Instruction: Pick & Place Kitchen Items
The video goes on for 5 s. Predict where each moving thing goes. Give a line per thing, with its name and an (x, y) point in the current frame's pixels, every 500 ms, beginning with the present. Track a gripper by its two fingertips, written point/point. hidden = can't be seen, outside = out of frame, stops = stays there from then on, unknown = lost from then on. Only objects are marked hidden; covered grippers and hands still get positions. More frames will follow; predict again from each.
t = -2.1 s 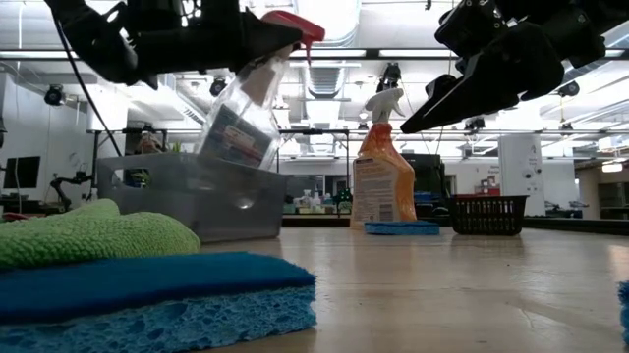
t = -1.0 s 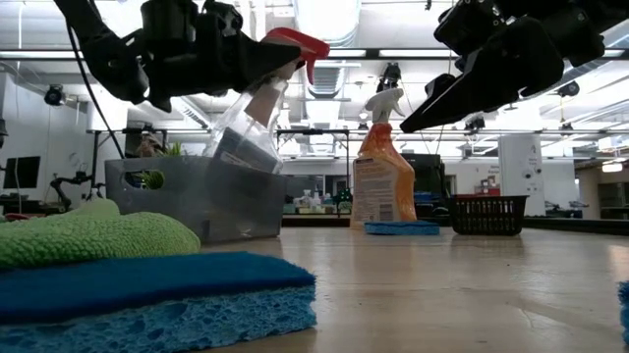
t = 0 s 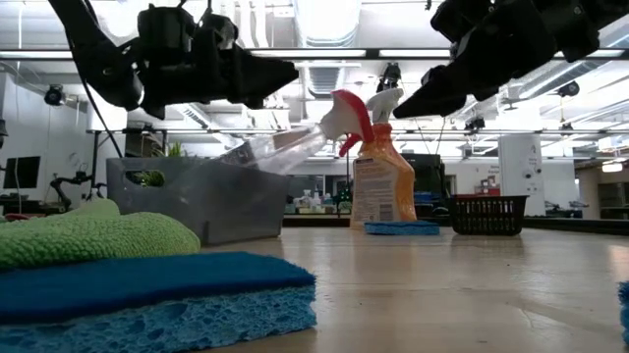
clear spray bottle with red trigger: (267, 159) (267, 159) (267, 159) (267, 159) (276, 159) (293, 158) (293, 158) (293, 158) (293, 159) (292, 160) (277, 174)
gray plastic bin: (197, 200) (196, 200) (196, 200) (196, 200) (209, 200) (235, 201) (235, 201) (235, 201) (235, 201) (235, 201) (231, 197)
robot's left gripper: (297, 71)/(292, 65) (282, 45)/(280, 42) (221, 94)/(221, 94) (140, 167)/(140, 167) (158, 213)/(158, 213) (200, 160)/(200, 160) (282, 101)/(289, 96) (319, 123)/(342, 128) (344, 117)/(371, 126) (332, 137)/(357, 154) (330, 144)/(337, 149)
robot's right gripper: (412, 99)/(395, 114) (415, 107)/(399, 120) (417, 119)/(403, 130) (393, 162)/(385, 163) (393, 159)/(386, 159) (392, 157)/(387, 158) (404, 38)/(384, 61) (461, 27)/(439, 51) (461, 49)/(441, 69) (460, 51)/(441, 72) (458, 66)/(439, 84)

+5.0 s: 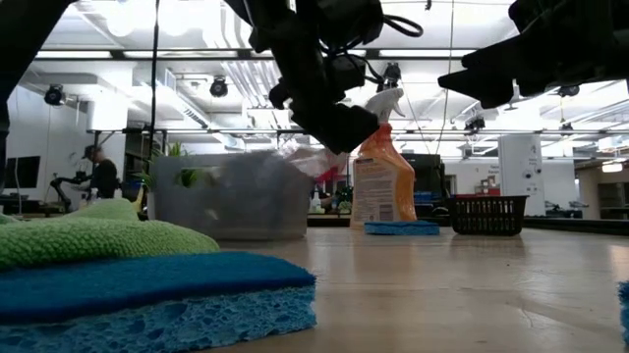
clear spray bottle with red trigger: (277, 174) (285, 213) (286, 213) (287, 214) (287, 214) (287, 214) (287, 214) (286, 174) (284, 107) (278, 100) (270, 108)
robot's left gripper: (330, 144)/(337, 149) (339, 118)/(349, 126) (322, 152)/(326, 159) (311, 171)/(312, 169) (310, 194)/(312, 194) (309, 215)/(307, 214) (308, 228)/(304, 230) (312, 197)/(310, 198) (317, 99)/(319, 98) (295, 56)/(302, 51) (255, 47)/(264, 42)
robot's right gripper: (458, 66)/(439, 84) (459, 68)/(439, 87) (464, 72)/(440, 92) (461, 81)/(437, 98) (455, 86)/(432, 102) (455, 97)/(431, 111) (454, 96)/(430, 109) (455, 99)/(431, 112) (455, 99)/(431, 112) (455, 98)/(431, 111) (451, 89)/(428, 104)

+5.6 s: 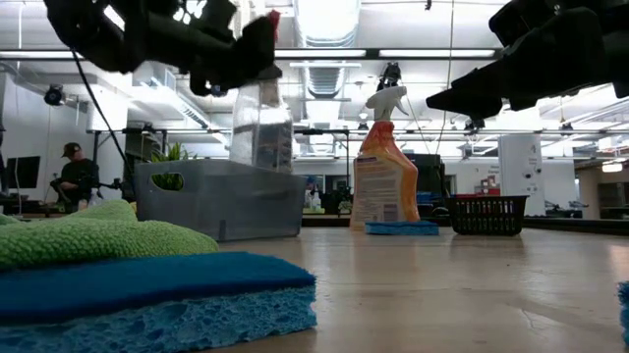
clear spray bottle with red trigger: (261, 117) (263, 141) stops
robot's left gripper: (270, 78)/(280, 74) (270, 107)/(281, 105) (270, 112)/(282, 111) (267, 113)/(292, 110) (262, 101)/(288, 97) (250, 91)/(277, 90) (233, 73)/(260, 74) (222, 44)/(243, 36) (204, 83)/(197, 60) (192, 80)/(176, 52) (191, 82)/(176, 54)
robot's right gripper: (448, 91)/(427, 105) (449, 97)/(428, 109) (450, 98)/(429, 111) (450, 98)/(429, 111) (450, 100)/(429, 112) (450, 100)/(429, 112) (449, 99)/(429, 111) (403, 54)/(399, 70) (370, 42)/(377, 48) (384, 75)/(392, 82) (379, 93)/(385, 101)

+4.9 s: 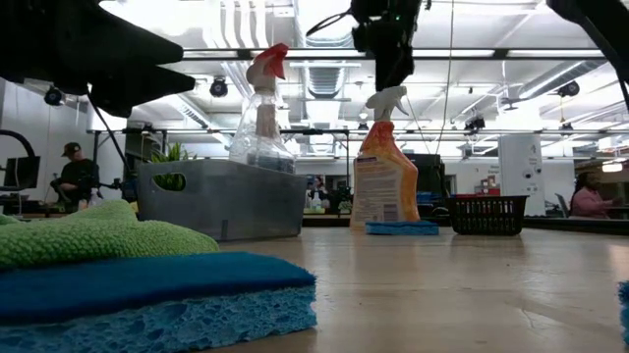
orange spray bottle with white trigger: (384, 164) (384, 164) (378, 153) (335, 72) (272, 15) (239, 4) (234, 32) (238, 78) (251, 125) (252, 138) (245, 140)
robot's left gripper: (191, 81)/(176, 54) (191, 85)/(176, 58) (191, 86)/(177, 61) (191, 87)/(178, 62) (168, 3)/outside outside outside outside outside outside outside
robot's right gripper: (380, 89)/(386, 98) (377, 109)/(382, 115) (379, 104)/(381, 106) (356, 25)/(359, 29) outside outside outside outside/(286, 8) (284, 48)/(284, 55) (281, 58)/(282, 65) (264, 39)/(267, 57)

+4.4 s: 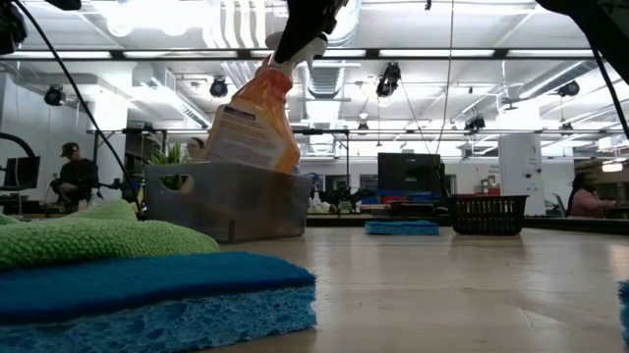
orange spray bottle with white trigger: (253, 137) (250, 140) (226, 140) stops
robot's right gripper: (281, 58)/(281, 65) (269, 45)/(272, 62) (241, 12)/(245, 28) outside (142, 24)/(142, 24) (172, 119)/(172, 119) (156, 117)/(157, 117) outside outside outside outside

